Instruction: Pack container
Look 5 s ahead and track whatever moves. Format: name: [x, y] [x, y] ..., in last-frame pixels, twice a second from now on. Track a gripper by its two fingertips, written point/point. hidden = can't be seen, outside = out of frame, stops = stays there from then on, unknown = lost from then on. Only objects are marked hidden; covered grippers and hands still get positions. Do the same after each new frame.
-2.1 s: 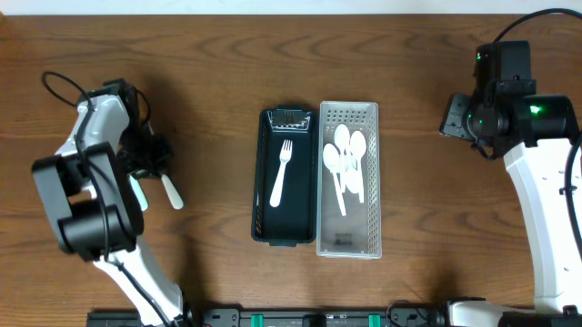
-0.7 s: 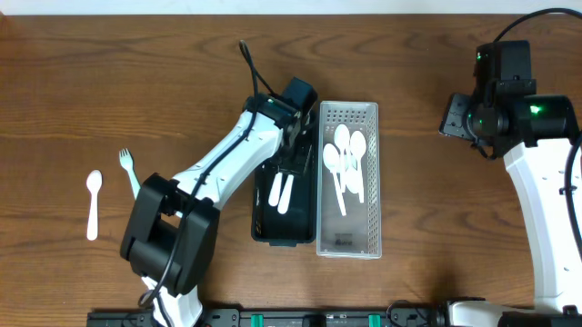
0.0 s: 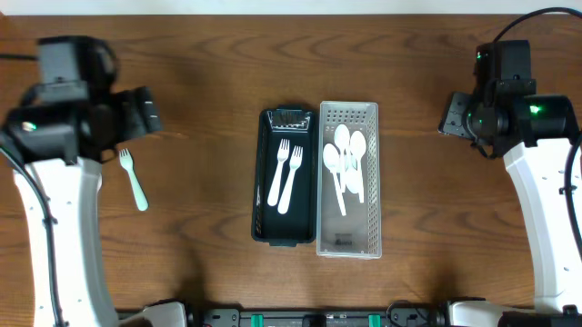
mint green plastic fork: [134, 180] [134, 180] [134, 180] [134, 180] [138, 178] [151, 166] [190, 145] [276, 153] [285, 169] stops
robot's left gripper: [88, 124]/[145, 110] [96, 160]/[137, 140] [117, 175]/[154, 157] [124, 183]/[159, 166] [138, 178]/[147, 174] [143, 175]/[146, 173] [188, 125]/[192, 125] [285, 146]/[288, 146] [278, 161]/[301, 167] [101, 105]/[144, 96] [43, 158]/[82, 142]

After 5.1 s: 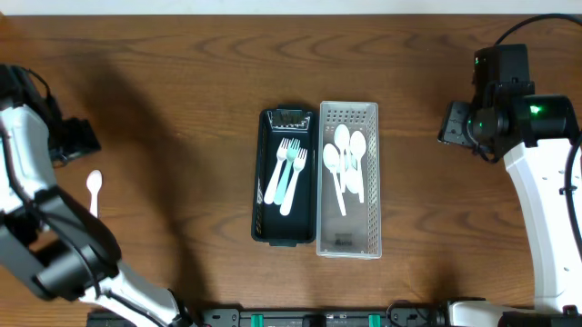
white plastic spoon: [94, 204] [94, 204] [94, 204] [94, 204] [94, 204] [95, 205] [97, 205] [101, 205] [114, 188] [202, 160] [273, 167]
robot's left gripper: [54, 162]/[94, 149] [65, 177]/[103, 168] [75, 185]/[111, 176] [82, 183]/[113, 175] [84, 183]/[112, 176] [90, 184]/[108, 178] [93, 184]/[106, 180] [93, 184]/[105, 180] [103, 161]/[116, 159] [230, 111]/[244, 113] [279, 146]/[291, 149]

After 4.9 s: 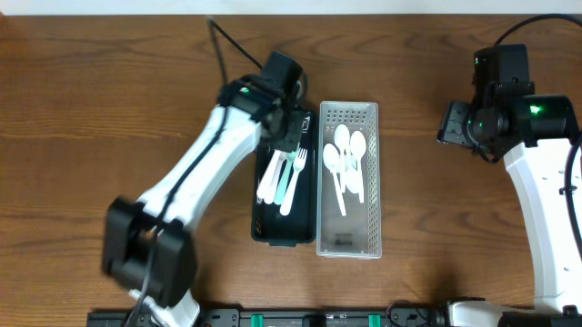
white plastic spoon: [273, 165] [275, 174] [276, 181] stops
robot's left gripper: [279, 138]/[291, 141] [277, 149]/[292, 152] [244, 101]/[288, 113] [143, 59]/[193, 54] [119, 94]/[172, 85] [140, 176]/[191, 171] [141, 186]/[191, 182] stops
robot's right gripper: [449, 126]/[483, 134] [449, 126]/[483, 135] [447, 107]/[485, 115] [422, 54]/[471, 55] [440, 72]/[495, 75] [453, 158]/[505, 170] [455, 172]/[506, 186] [453, 188]/[504, 201] [436, 191]/[486, 195] [426, 181]/[476, 182] [424, 182]/[473, 181]

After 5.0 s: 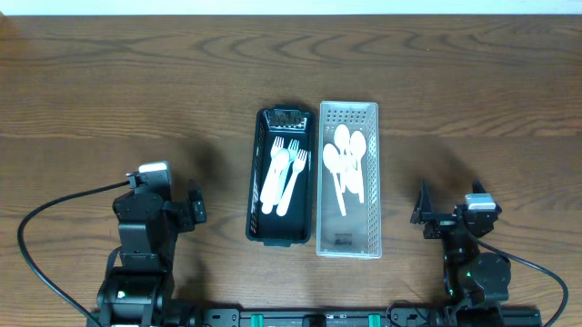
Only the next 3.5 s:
robot's left gripper: [141, 186]/[191, 182] [141, 186]/[191, 182] [132, 207]/[186, 202] [139, 193]/[187, 185] [143, 189]/[191, 184] stops

